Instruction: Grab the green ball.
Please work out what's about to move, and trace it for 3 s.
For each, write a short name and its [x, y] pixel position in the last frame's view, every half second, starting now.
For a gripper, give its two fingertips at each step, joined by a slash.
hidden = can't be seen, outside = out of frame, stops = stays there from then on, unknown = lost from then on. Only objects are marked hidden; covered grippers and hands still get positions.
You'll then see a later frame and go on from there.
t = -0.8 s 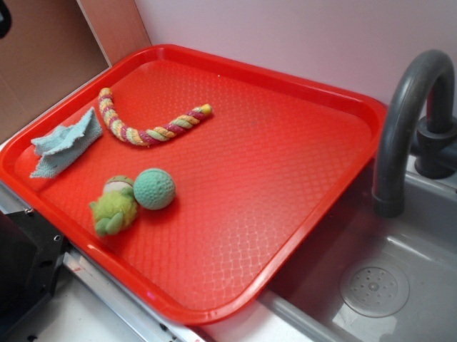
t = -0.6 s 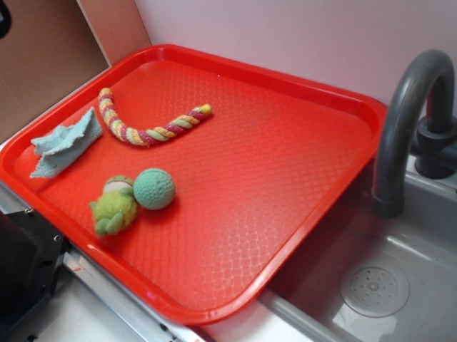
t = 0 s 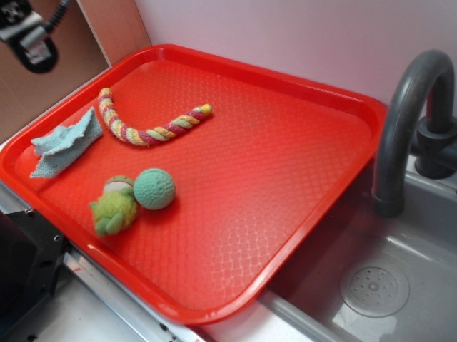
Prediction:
green dimpled ball: [154, 189] [154, 189] [154, 189] [154, 189] [152, 188] [150, 173] [149, 132]
robot's right gripper: [37, 49]/[57, 72] [131, 110]/[131, 147] [154, 140]/[157, 180] [166, 169]/[167, 213] [164, 188]/[168, 230] [162, 188]/[167, 217] [167, 105]/[185, 120]

